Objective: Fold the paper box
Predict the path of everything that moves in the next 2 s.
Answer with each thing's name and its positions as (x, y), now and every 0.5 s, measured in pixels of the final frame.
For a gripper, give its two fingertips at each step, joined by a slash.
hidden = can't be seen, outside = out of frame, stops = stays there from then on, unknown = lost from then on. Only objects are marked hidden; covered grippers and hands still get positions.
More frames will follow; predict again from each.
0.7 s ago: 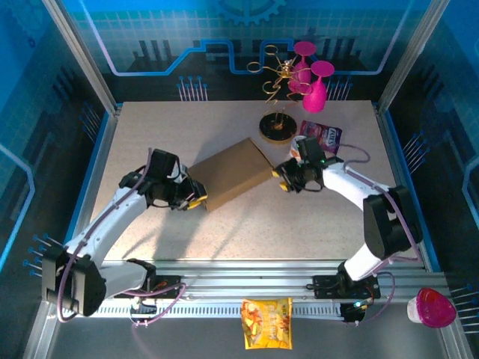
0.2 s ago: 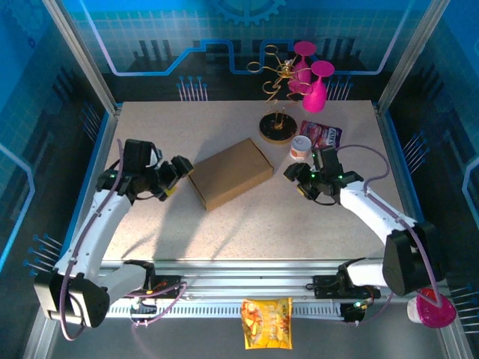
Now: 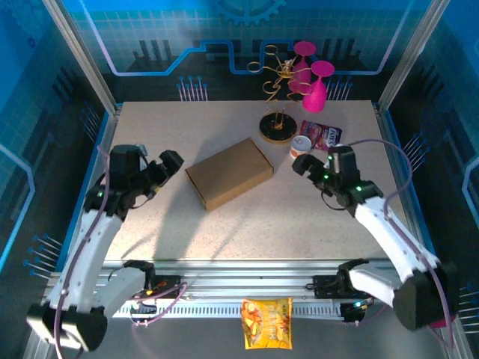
robot's left gripper: (162, 180)/(180, 161) (128, 195)/(155, 183) (150, 185)/(175, 182) (151, 172)/(176, 170) (151, 171)/(176, 168)
robot's right gripper: (297, 164)/(317, 178) (328, 189)/(356, 194) (307, 182)/(333, 177) (309, 172)/(334, 168) (310, 168)/(335, 165)

